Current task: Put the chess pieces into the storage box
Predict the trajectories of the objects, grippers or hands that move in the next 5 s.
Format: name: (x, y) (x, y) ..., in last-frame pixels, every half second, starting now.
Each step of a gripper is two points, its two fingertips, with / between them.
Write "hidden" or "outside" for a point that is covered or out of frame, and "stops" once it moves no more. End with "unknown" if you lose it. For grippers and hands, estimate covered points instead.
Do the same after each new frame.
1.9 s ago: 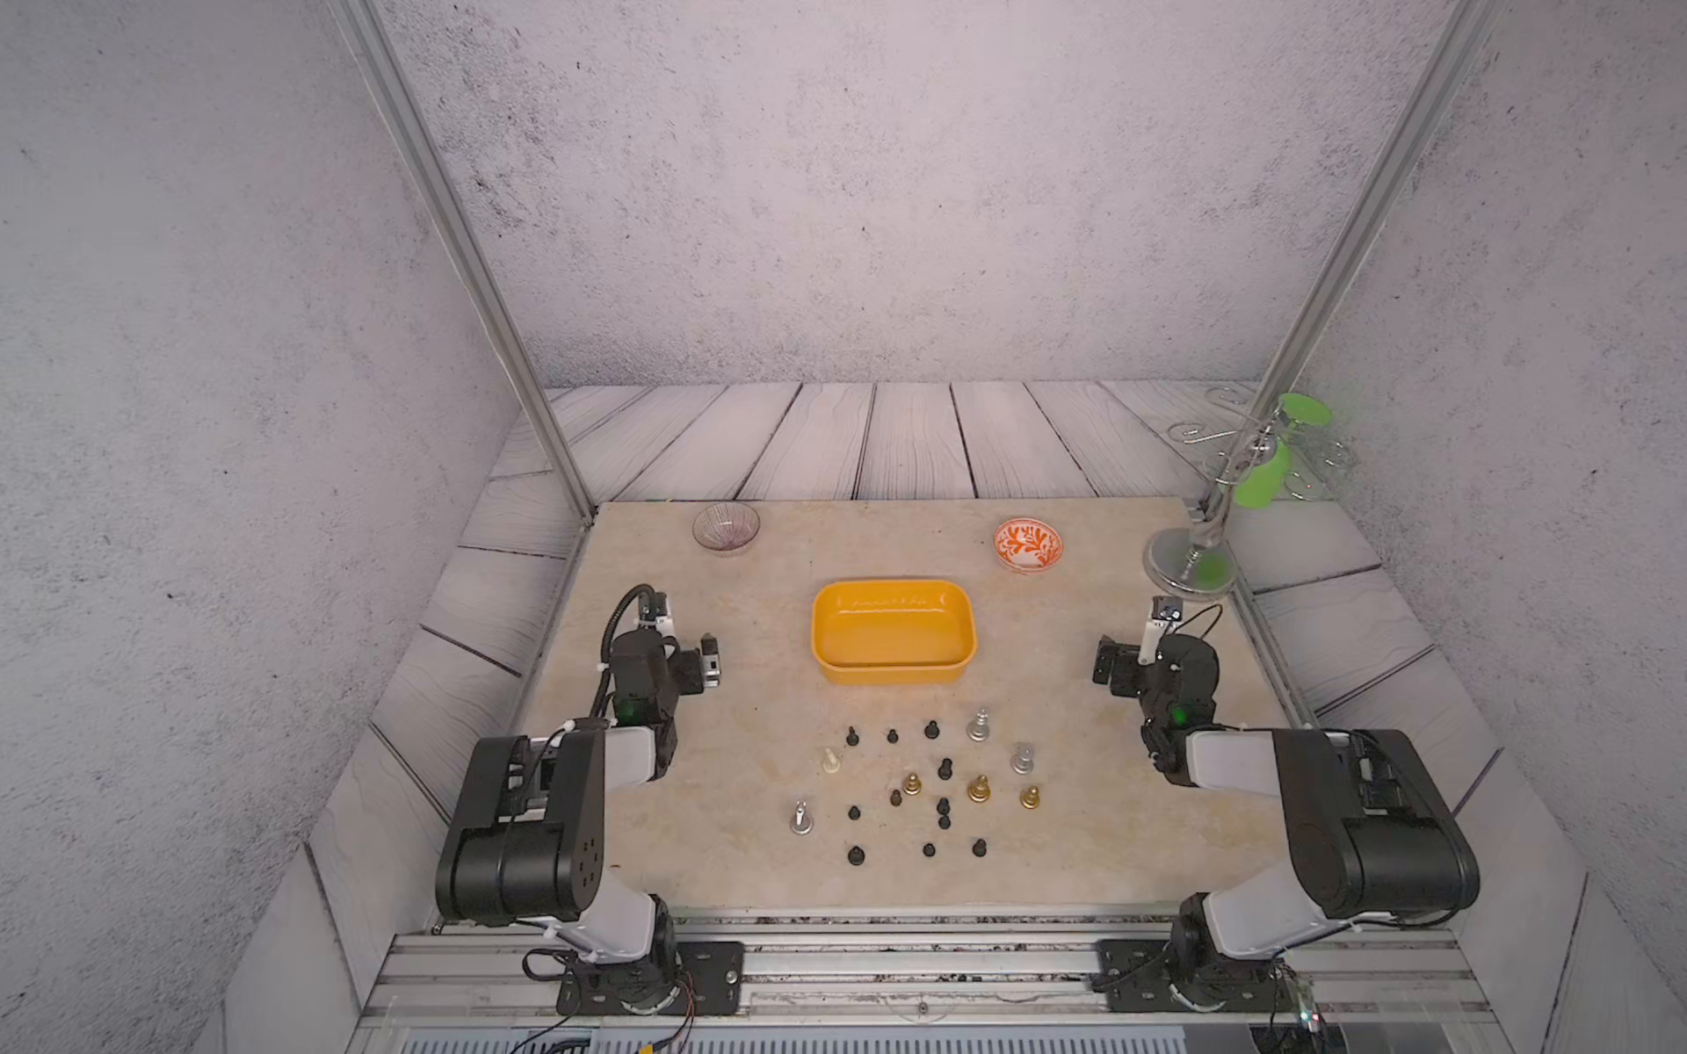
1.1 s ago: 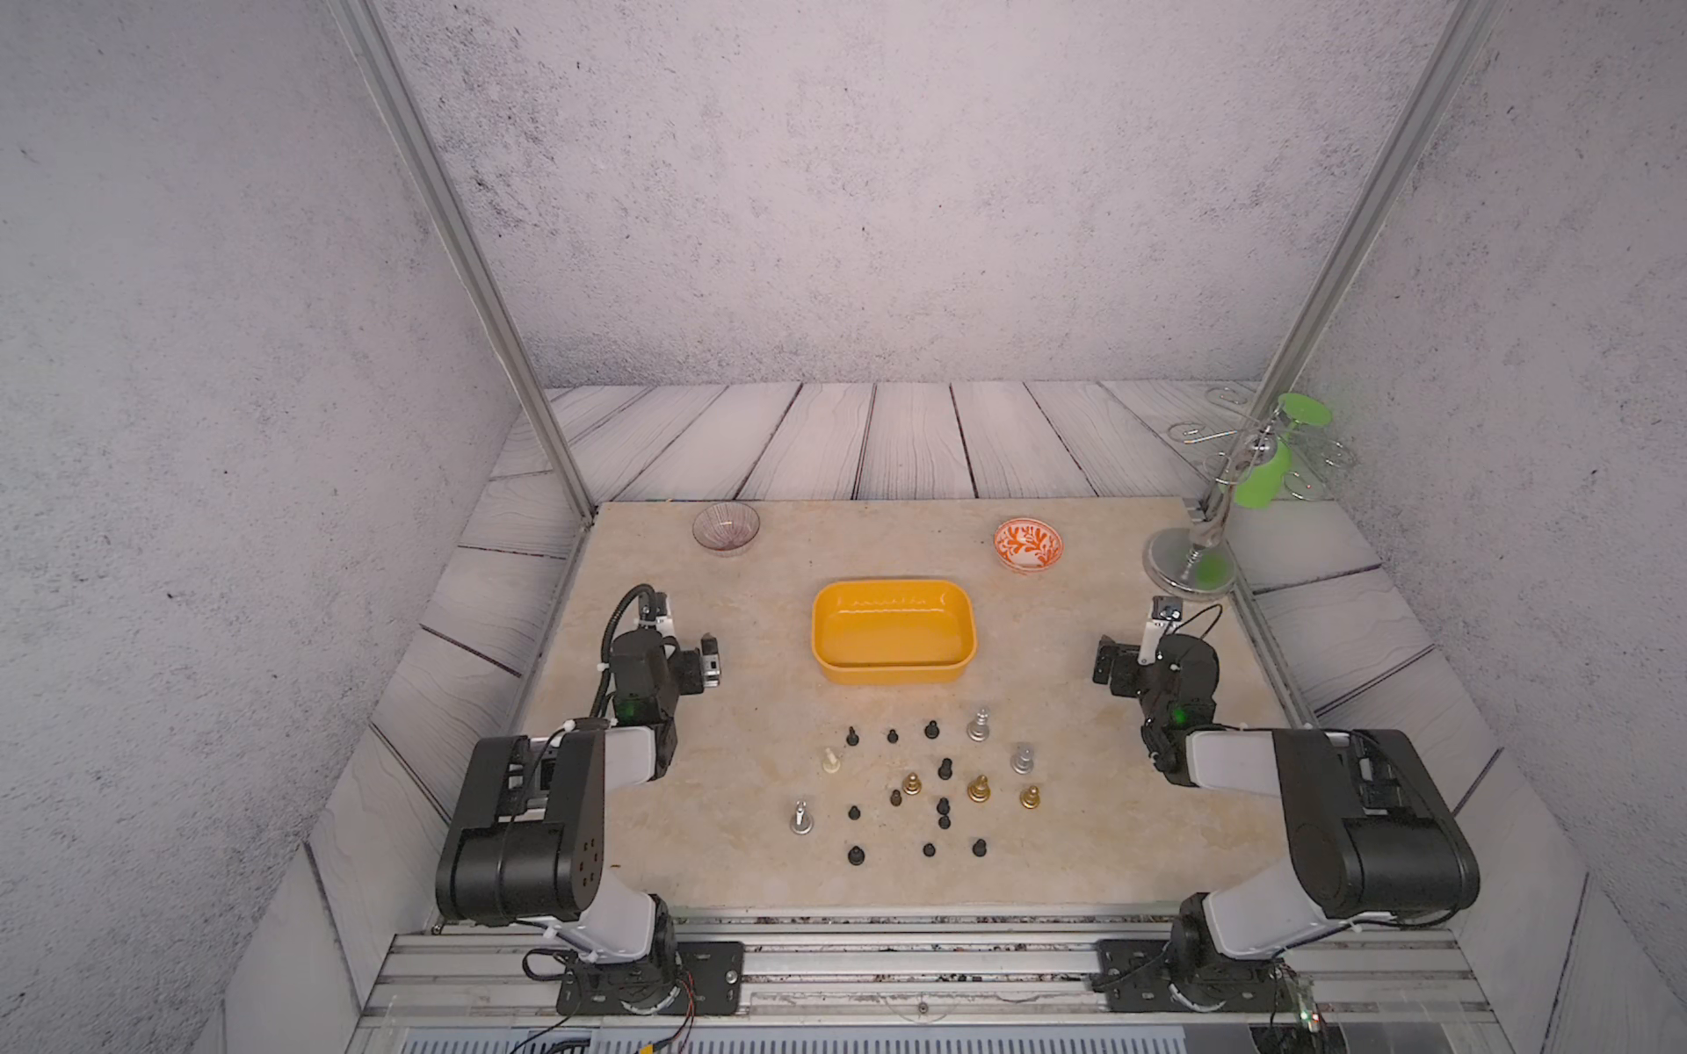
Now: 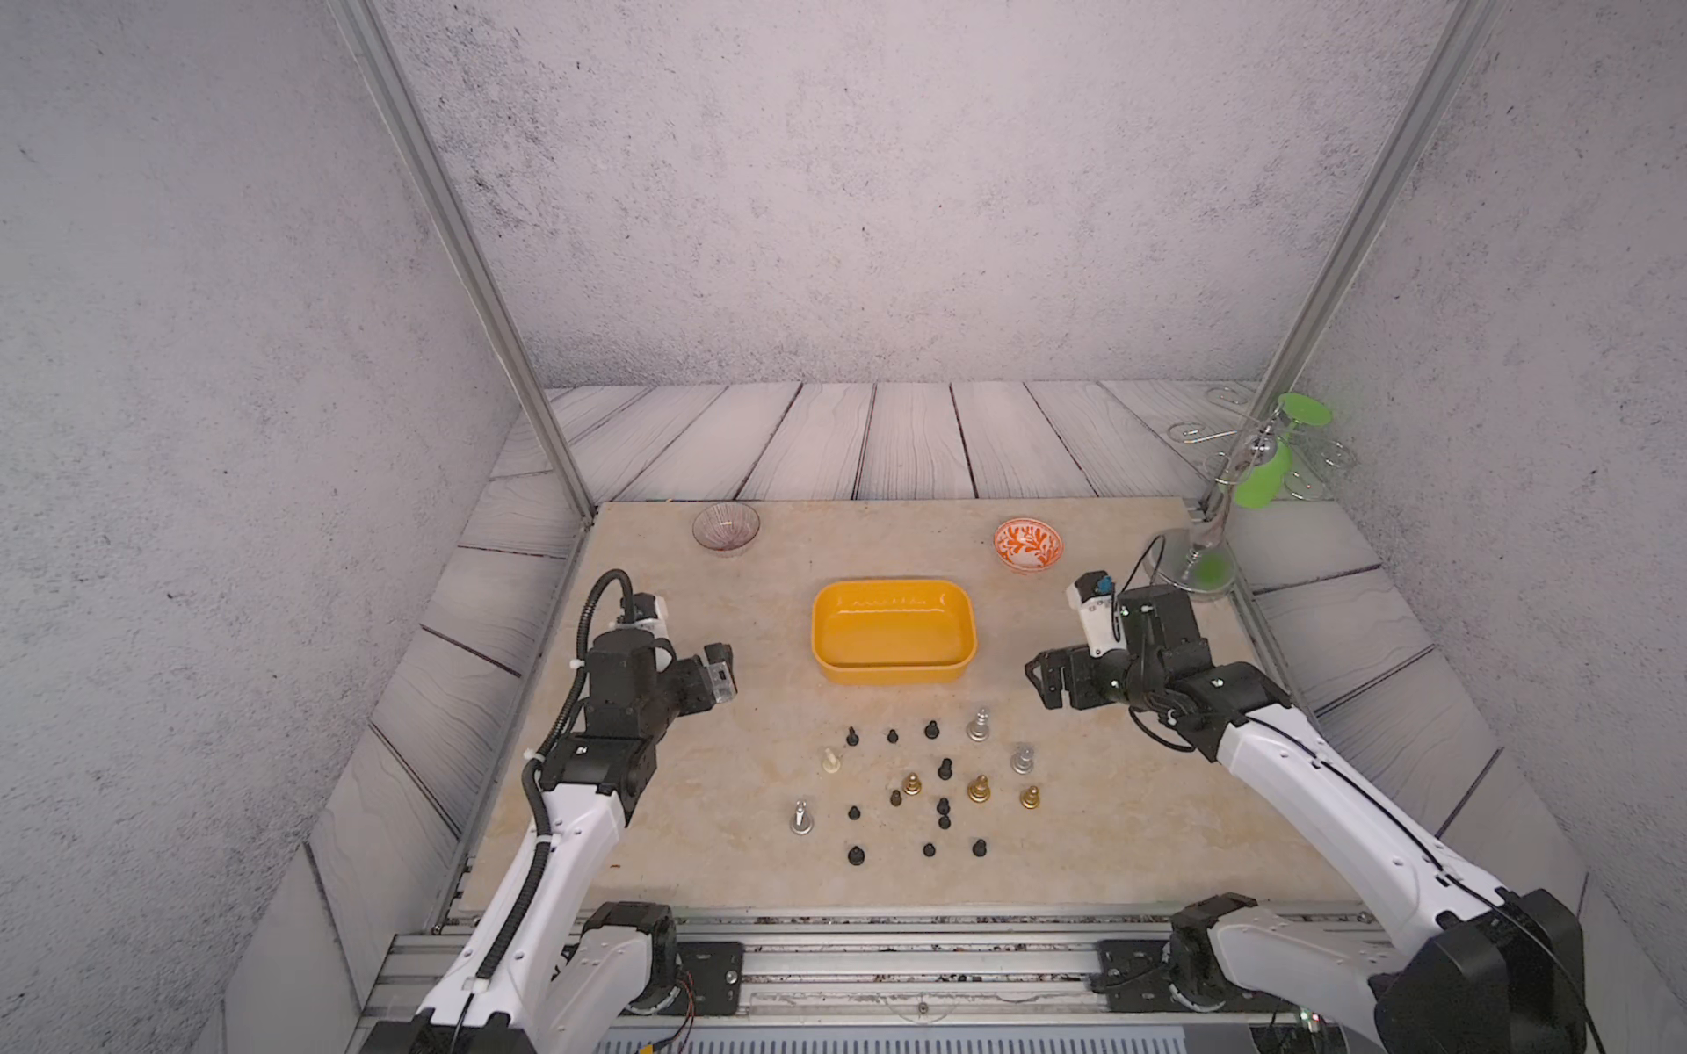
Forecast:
tall silver chess piece: (978, 725) (978, 725) (978, 725) (978, 725) (978, 725) (972, 703) (960, 660) (941, 621) (941, 620) (939, 626) hidden
robot's left gripper: (661, 666)/(727, 650) (710, 704)/(765, 686) (728, 717)/(781, 699) (732, 719)/(785, 701) (734, 724)/(787, 707) (736, 727)/(789, 709) (738, 728)/(791, 711) (739, 731)/(791, 714) (740, 735)/(792, 717) (740, 737)/(792, 719) (724, 745)/(783, 723)
robot's right gripper: (1029, 669)/(1091, 657) (987, 708)/(1041, 692) (972, 707)/(1009, 694) (969, 716)/(993, 706) (978, 717)/(989, 713) (978, 703)/(988, 698) (961, 648)/(972, 643) (940, 610)/(951, 605) (940, 618)/(950, 614) (931, 630)/(958, 618) (929, 632)/(960, 619)

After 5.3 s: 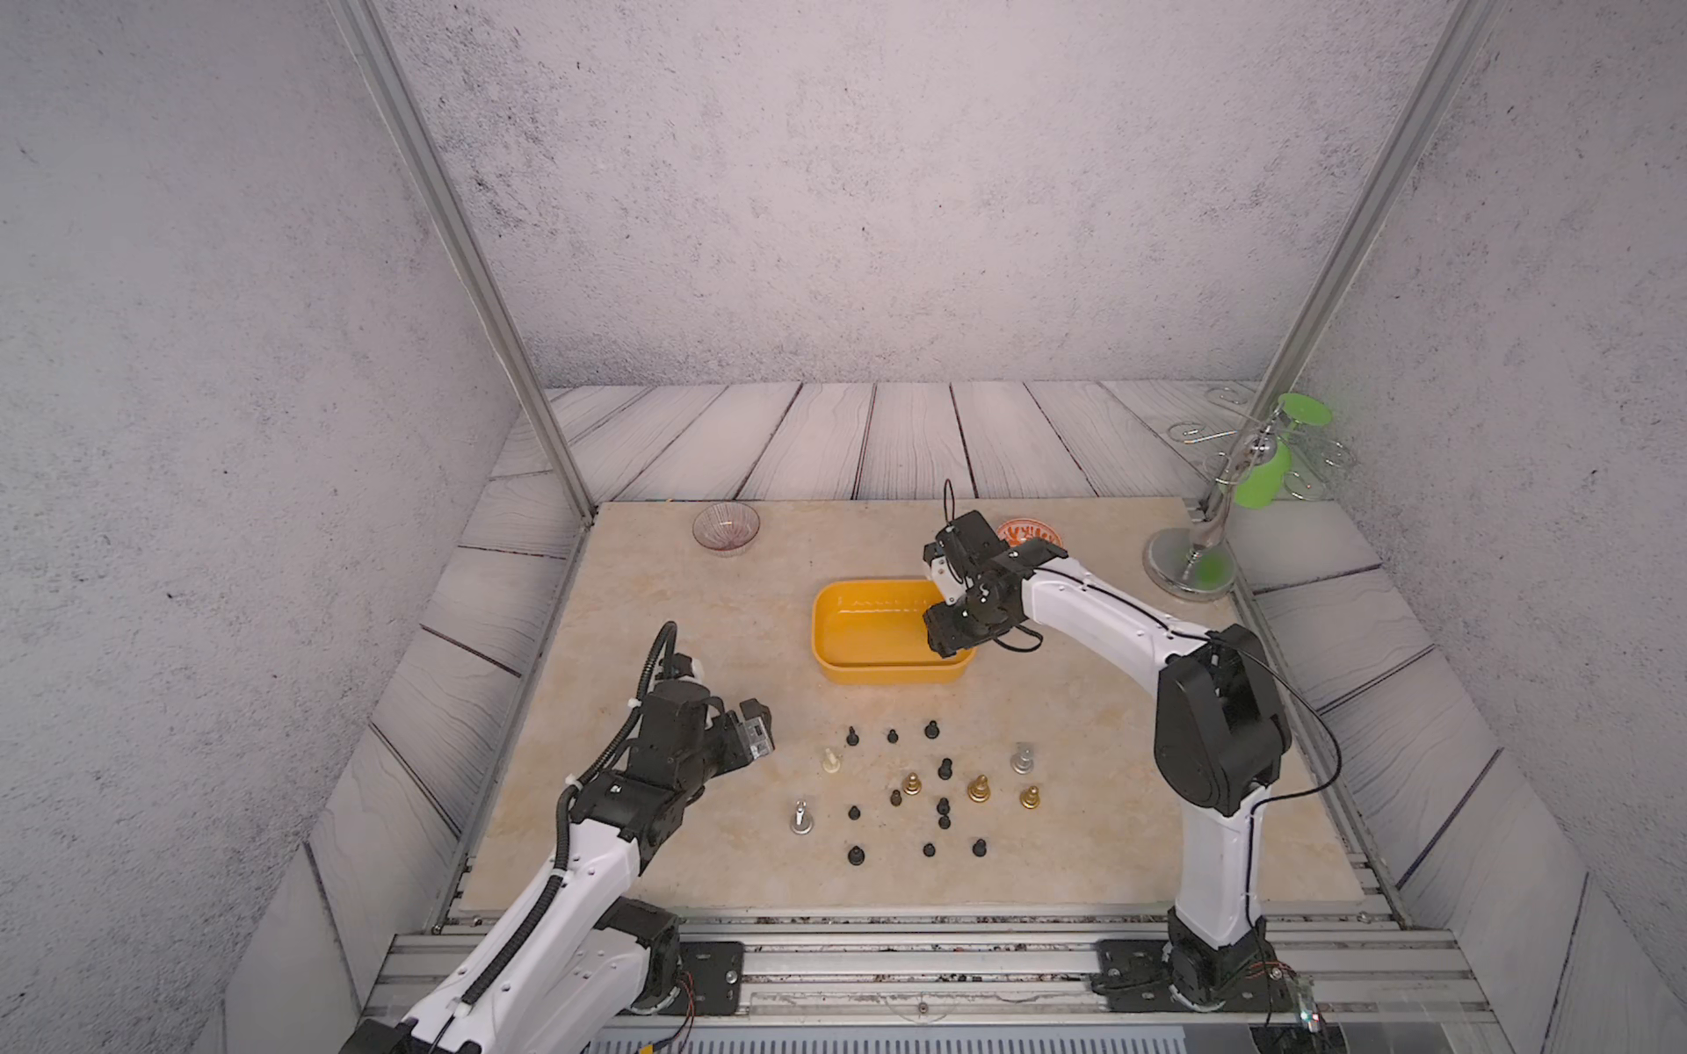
robot's left gripper: (704, 736)/(766, 713) (700, 732)/(761, 711) (687, 734)/(749, 705) (703, 733)/(762, 708) (731, 720)/(790, 699) (774, 715)/(821, 705) (805, 734)/(844, 732) (816, 746)/(844, 751) (827, 757)/(838, 758) (831, 725)/(839, 726) (849, 618)/(857, 618)
robot's right gripper: (931, 645)/(964, 632) (943, 656)/(986, 640) (958, 682)/(1005, 665) (959, 685)/(1008, 668) (962, 687)/(1012, 670) (967, 689)/(1020, 669) (984, 712)/(1039, 693) (992, 719)/(1048, 702) stops

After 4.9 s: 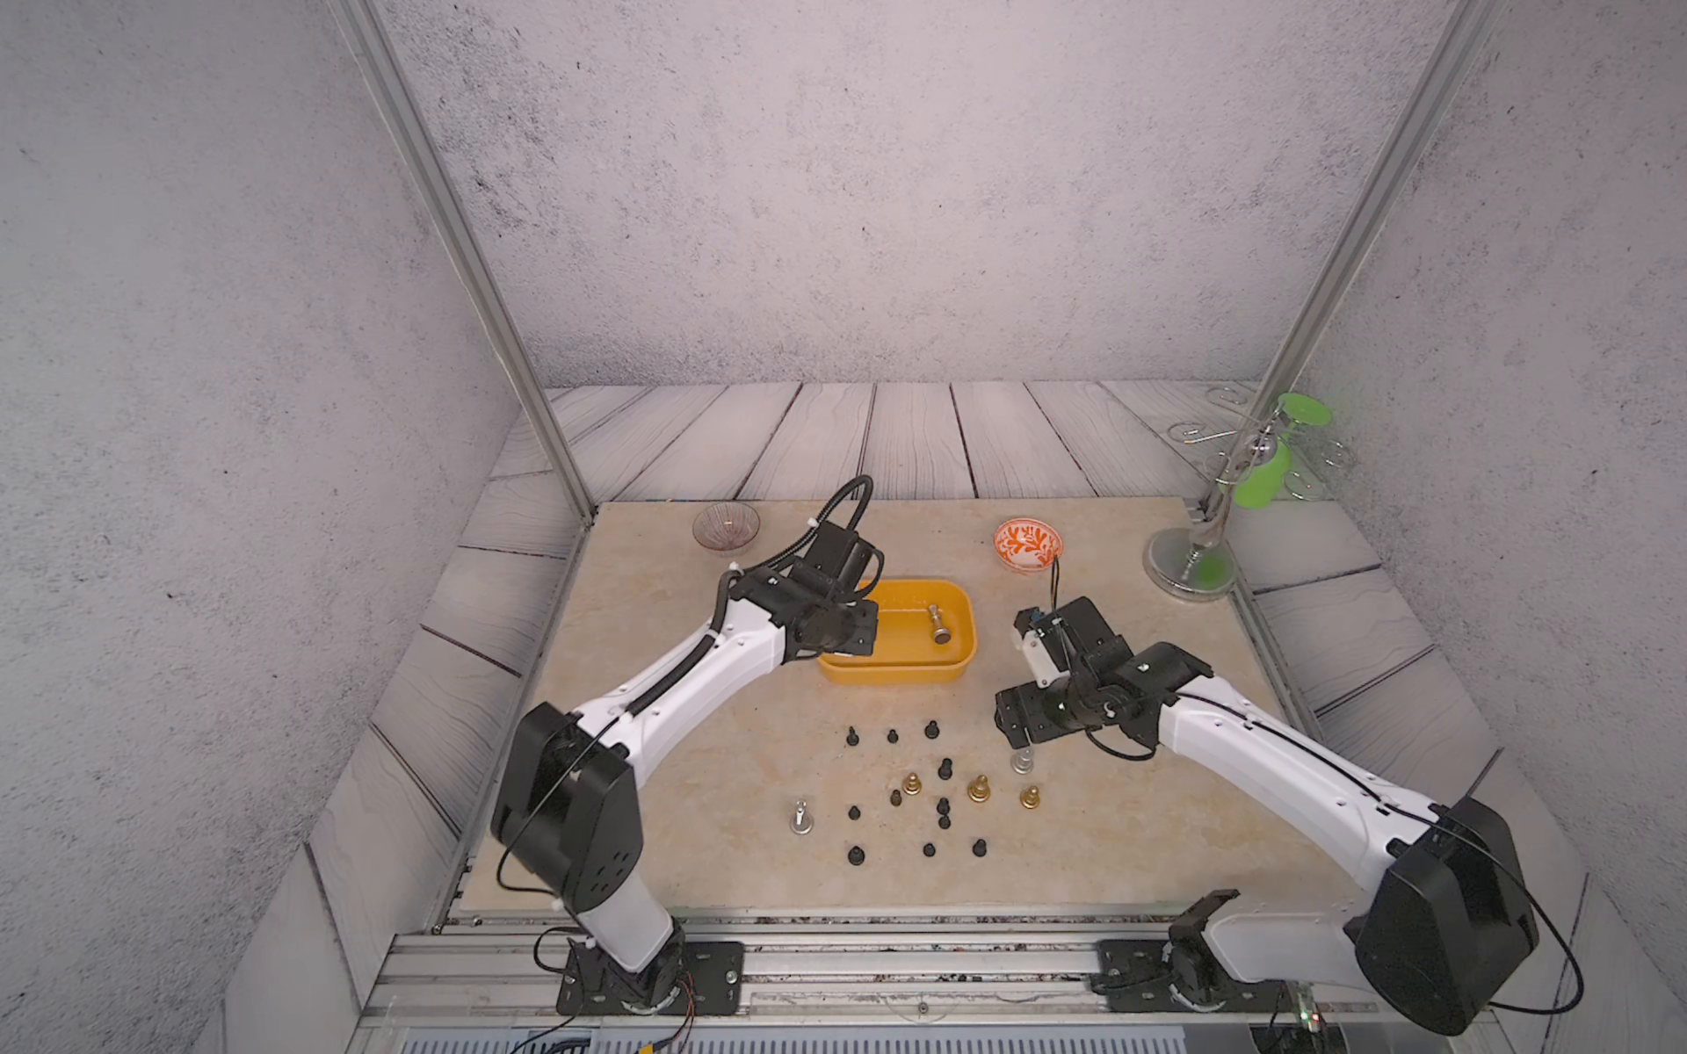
short silver chess piece: (1023, 759) (1023, 759) (1023, 759) (1023, 759) (1023, 759) (1023, 759) (1023, 759) hidden hidden (1012, 714) (1001, 690)
robot's left gripper: (848, 630)/(855, 631) (841, 626)/(848, 627) (850, 618)/(857, 619) (848, 617)/(862, 618) (851, 604)/(868, 604) (840, 636)/(858, 635) (830, 673)/(849, 671) stops
robot's right gripper: (1000, 720)/(1057, 703) (999, 719)/(1056, 703) (999, 723)/(1056, 708) (1000, 725)/(1059, 710) (1006, 732)/(1062, 718) (1011, 740)/(1058, 728) (1009, 748)/(1043, 739) (1016, 757)/(1037, 752) (1021, 758)/(1034, 755) (1017, 733)/(1028, 731) (999, 678)/(1008, 676)

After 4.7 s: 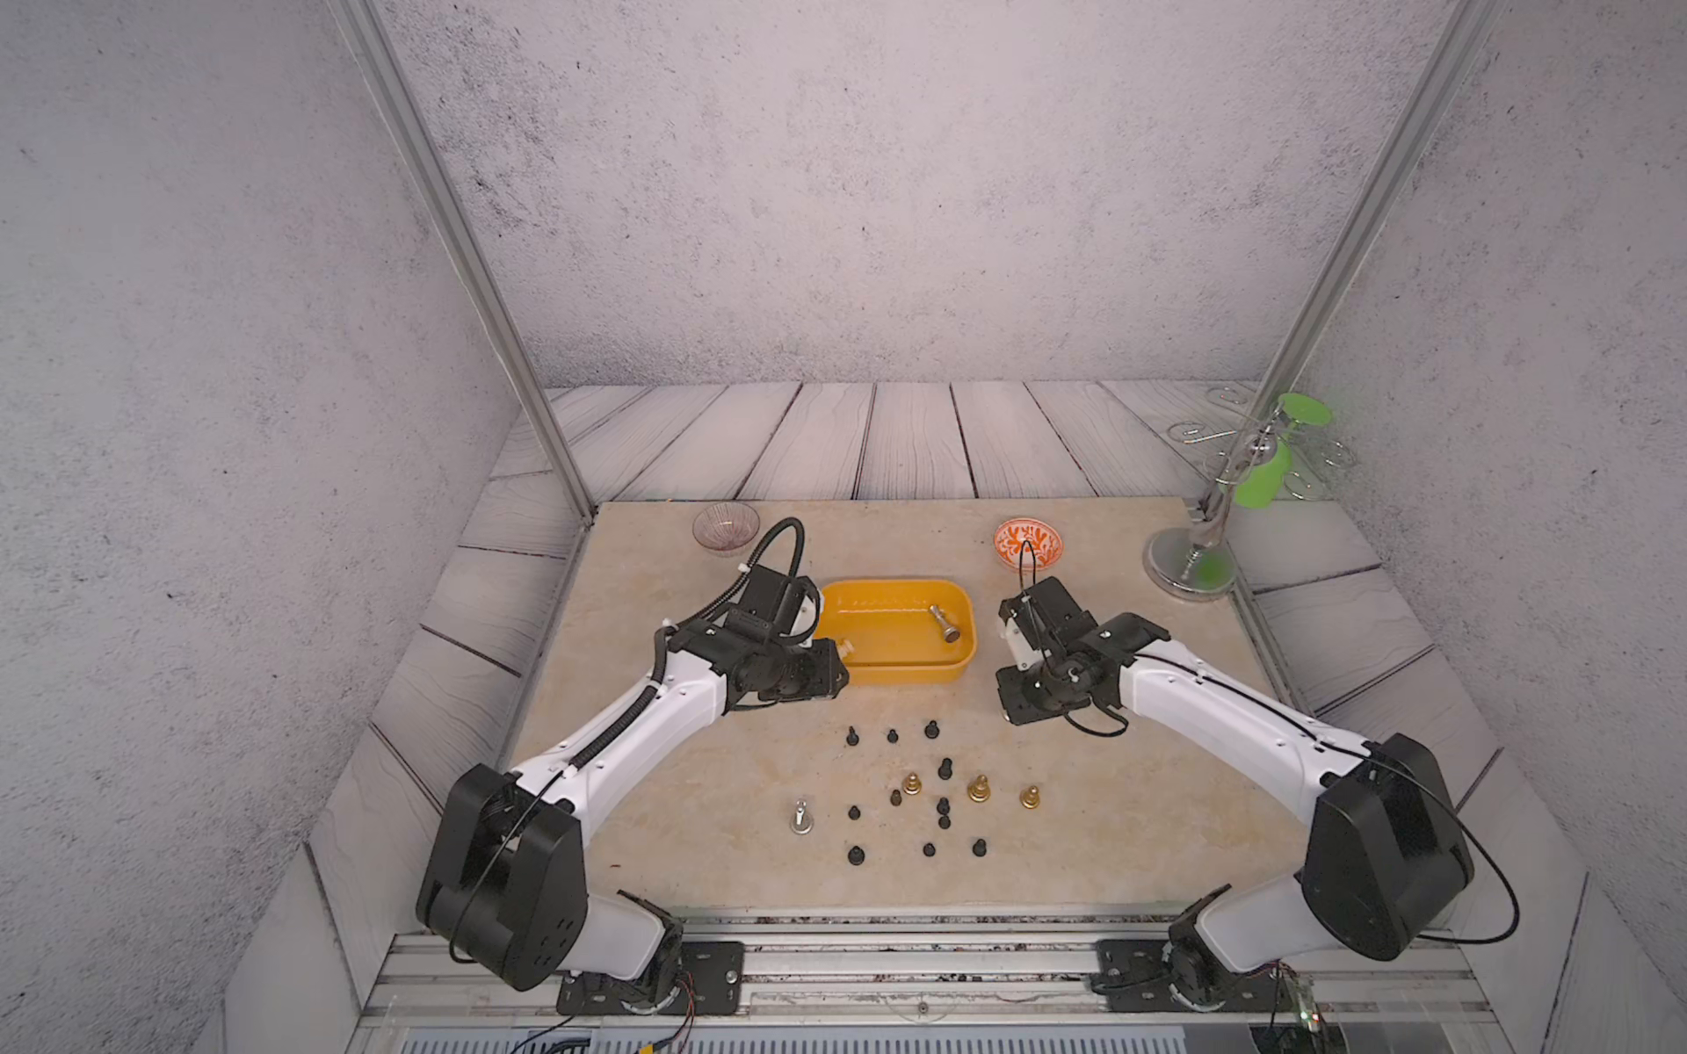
short silver chess piece: (1012, 714) (991, 669) (968, 643) (945, 621) (923, 619) (916, 631) (917, 643) stops
robot's left gripper: (827, 680)/(846, 678) (829, 681)/(849, 679) (827, 685)/(847, 683) (820, 695)/(840, 693) (816, 697)/(835, 695) (814, 705)/(834, 702) (814, 706)/(834, 703) (815, 709)/(835, 706) (814, 714)/(834, 711) (816, 720)/(837, 718) (833, 726)/(854, 726)
robot's right gripper: (1010, 704)/(1020, 702) (985, 660)/(994, 657) (963, 635)/(972, 633) (942, 611)/(950, 609) (917, 607)/(924, 605) (906, 623)/(914, 621) (898, 632)/(920, 627) (896, 624)/(928, 617) (947, 658)/(984, 648) (989, 717)/(1029, 711) (989, 729)/(1029, 726)

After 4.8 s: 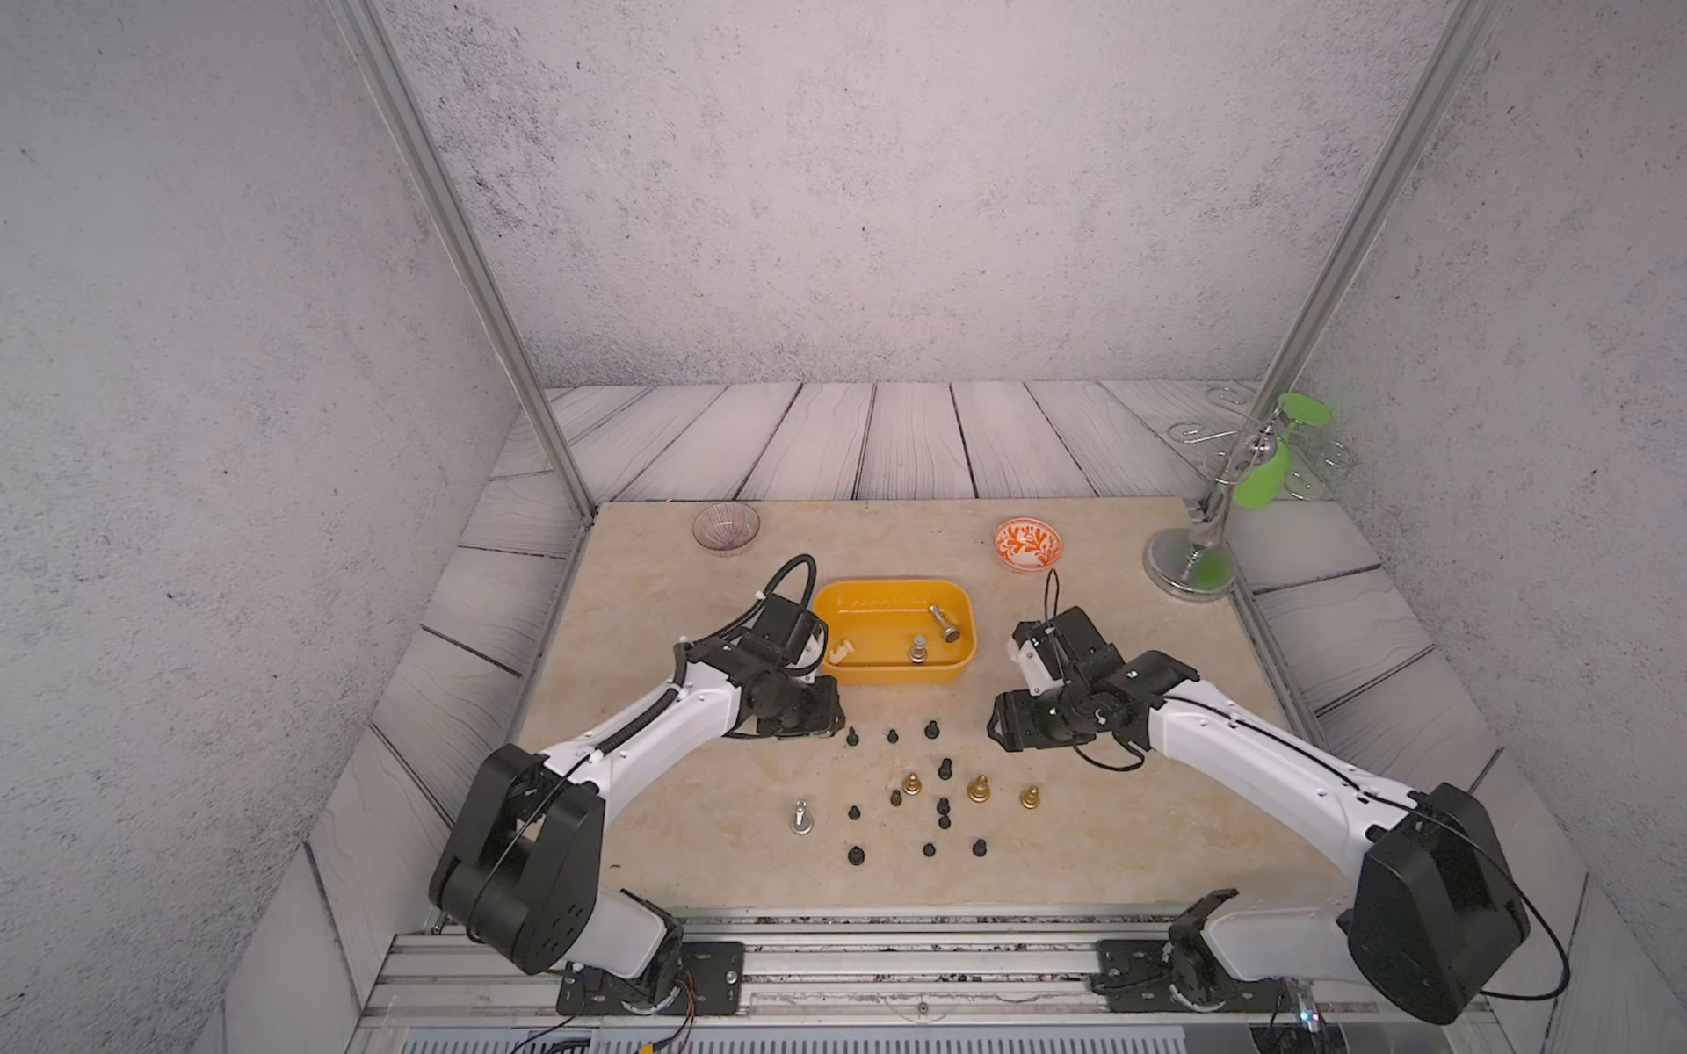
robot's left gripper: (822, 724)/(843, 723) (837, 726)/(858, 728) (841, 730)/(857, 734) (851, 731)/(859, 733) (856, 714)/(864, 715) (870, 679)/(877, 681) (865, 651)/(873, 652) (868, 634)/(875, 635) stops

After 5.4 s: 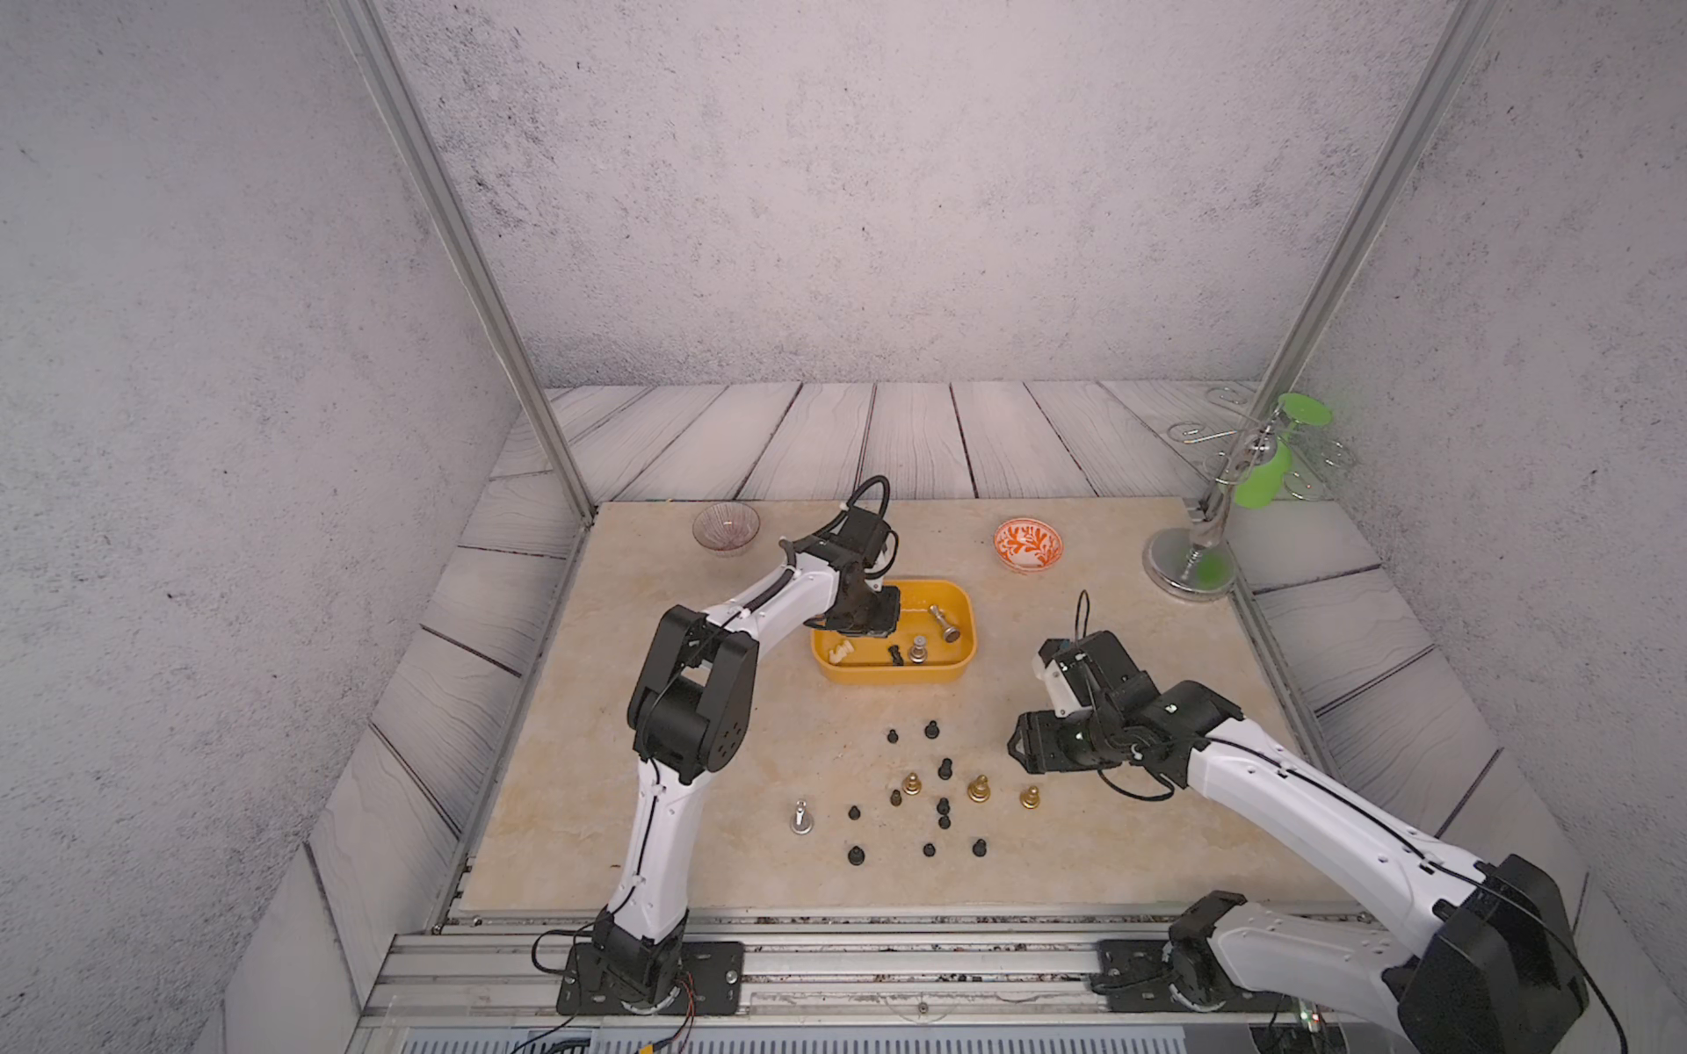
gold chess piece: (1031, 796) (1031, 796) (1031, 796) (1031, 796) (1031, 796) (1031, 796) (1031, 796) (1020, 761) (1008, 717) (945, 628) (902, 593)
robot's left gripper: (878, 629)/(890, 630) (876, 617)/(890, 618) (861, 612)/(875, 612) (840, 650)/(855, 649) (823, 696)/(838, 694) (822, 697)/(838, 694) (822, 697)/(838, 695) stops
robot's right gripper: (1011, 748)/(1052, 746) (1011, 748)/(1052, 746) (1016, 752)/(1057, 749) (1027, 762)/(1066, 759) (1028, 780)/(1057, 778) (1025, 787)/(1045, 785) (1028, 798)/(1045, 797) (1031, 796)/(1039, 795) (1007, 721)/(1014, 720) (943, 623)/(949, 622) (893, 594)/(899, 592)

